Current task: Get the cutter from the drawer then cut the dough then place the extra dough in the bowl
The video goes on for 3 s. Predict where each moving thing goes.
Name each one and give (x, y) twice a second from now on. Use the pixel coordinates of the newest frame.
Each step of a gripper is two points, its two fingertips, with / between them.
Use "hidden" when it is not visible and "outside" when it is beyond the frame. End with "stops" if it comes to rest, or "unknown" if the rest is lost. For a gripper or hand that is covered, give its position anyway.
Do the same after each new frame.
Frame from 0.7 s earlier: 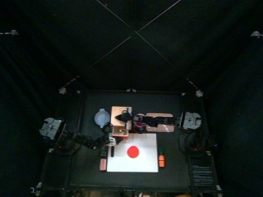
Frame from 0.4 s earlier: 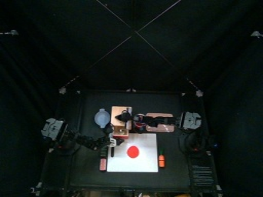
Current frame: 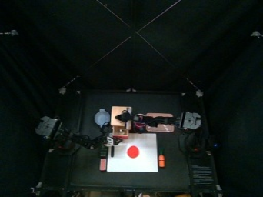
metal ring cutter: (122, 131) (122, 131) (122, 131) (122, 131) hidden hidden (133, 132)
left gripper: (122, 139)/(122, 141) (117, 134)/(117, 139) (112, 129)/(112, 136) (111, 128)/(111, 135) (111, 128)/(111, 135) (111, 128)/(111, 135) (111, 126)/(111, 133)
right gripper: (115, 118)/(116, 117) (117, 123)/(118, 121) (119, 129)/(119, 124) (119, 133)/(119, 127) (119, 133)/(119, 129) (119, 131)/(119, 129) (127, 132)/(127, 130)

